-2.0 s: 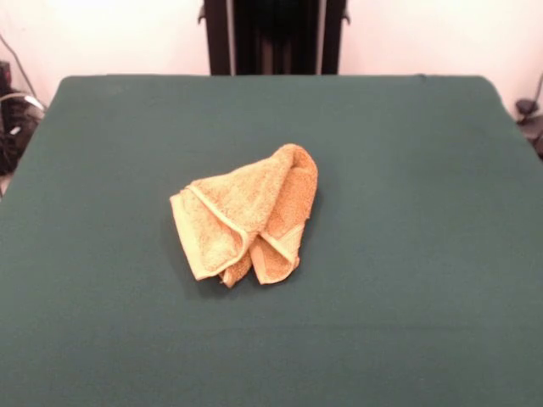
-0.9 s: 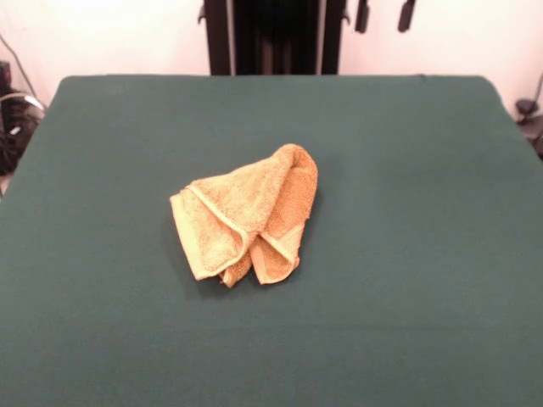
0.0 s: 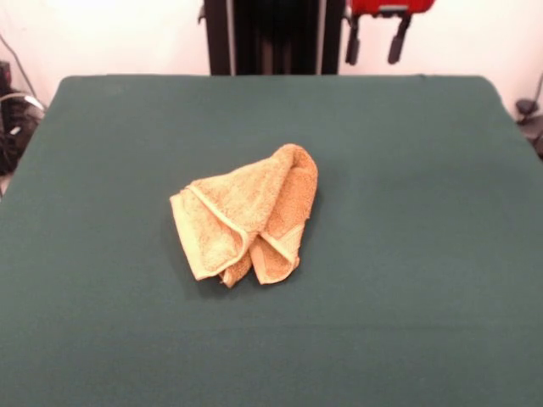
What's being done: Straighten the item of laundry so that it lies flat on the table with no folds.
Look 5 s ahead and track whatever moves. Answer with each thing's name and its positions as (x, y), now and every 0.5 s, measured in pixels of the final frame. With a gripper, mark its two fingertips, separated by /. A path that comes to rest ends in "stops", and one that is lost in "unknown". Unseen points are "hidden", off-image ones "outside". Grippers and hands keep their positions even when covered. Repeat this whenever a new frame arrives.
gripper: (388, 74)/(357, 75) (380, 99)/(348, 100) (358, 122)/(323, 121) (337, 137)/(300, 135) (324, 150)/(286, 148) (310, 180)/(271, 177) (302, 205)/(263, 203) (300, 218)/(259, 216) (294, 225)/(251, 222) (295, 237)/(253, 235) (314, 258)/(273, 256)

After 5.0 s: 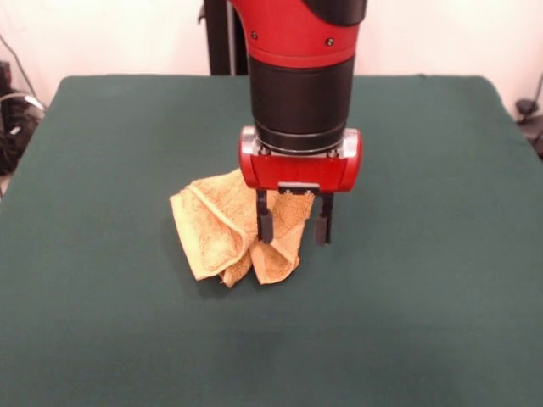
gripper: (314, 257)/(272, 255) (321, 262)/(279, 259) (316, 264)/(275, 261) (300, 270)/(259, 267) (287, 268)/(247, 265) (287, 274)/(247, 273) (295, 288)/(256, 287) (311, 291)/(273, 292) (318, 283)/(282, 284) (331, 266)/(295, 269) (333, 256)/(297, 259)

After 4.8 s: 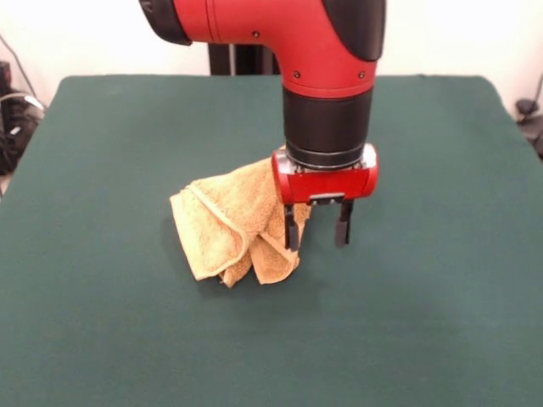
orange towel: (248, 216) (248, 216) (248, 216) (248, 217) (248, 218) (248, 219) (248, 219) (248, 219) (252, 219) (272, 224) (306, 231)
gripper: (336, 259)/(300, 261) (328, 254)/(292, 257) (314, 246)/(281, 250) (312, 249)/(278, 252) (313, 260)/(280, 263) (301, 264)/(283, 266) (286, 267)/(286, 267) (286, 267)/(286, 267) (292, 266)/(292, 266) (327, 264)/(327, 264) (385, 255)/(385, 255)

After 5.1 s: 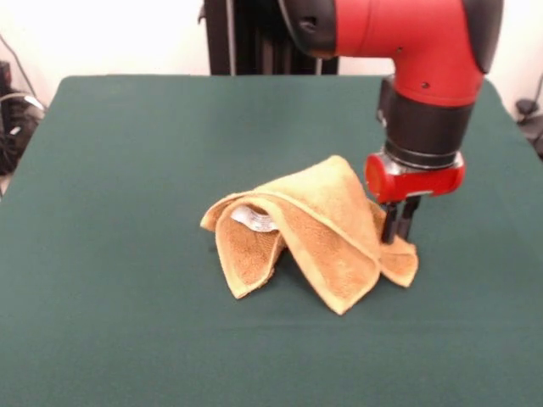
orange towel: (313, 232) (322, 232) (333, 233) (381, 231) (401, 230) stops
gripper: (394, 253)/(394, 253) (406, 245)/(406, 245) (425, 235)/(425, 235) (481, 219)/(481, 219) (503, 215)/(486, 217) (504, 218)/(473, 221) (504, 222)/(472, 225) (520, 226)/(484, 229) (541, 232)/(501, 234) (493, 250)/(448, 250) (450, 261)/(404, 260)

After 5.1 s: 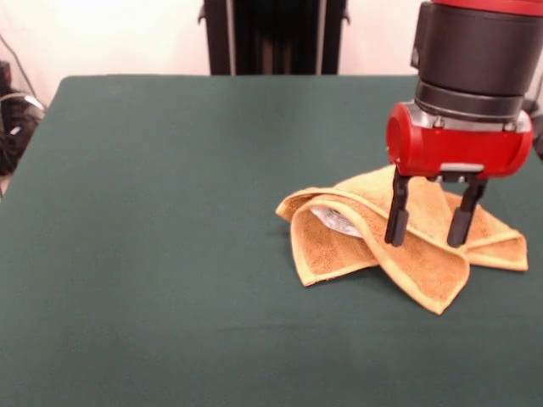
gripper: (447, 263)/(402, 261) (429, 278)/(386, 277) (400, 304)/(362, 304) (409, 311)/(373, 313) (427, 314)/(391, 316) (438, 313)/(401, 316) (433, 314)/(395, 317) (433, 314)/(394, 317) (441, 311)/(403, 313) (470, 298)/(430, 302) (475, 293)/(436, 296)

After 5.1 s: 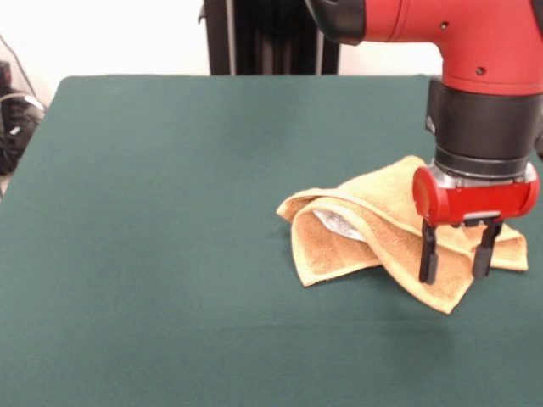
gripper: (474, 294)/(435, 297) (470, 292)/(432, 295) (467, 289)/(429, 292) (461, 290)/(424, 294) (451, 290)/(416, 294) (445, 284)/(411, 288) (438, 287)/(404, 291) (430, 292)/(397, 296) (425, 294)/(393, 298) (417, 288)/(385, 292) (416, 294)/(383, 298)

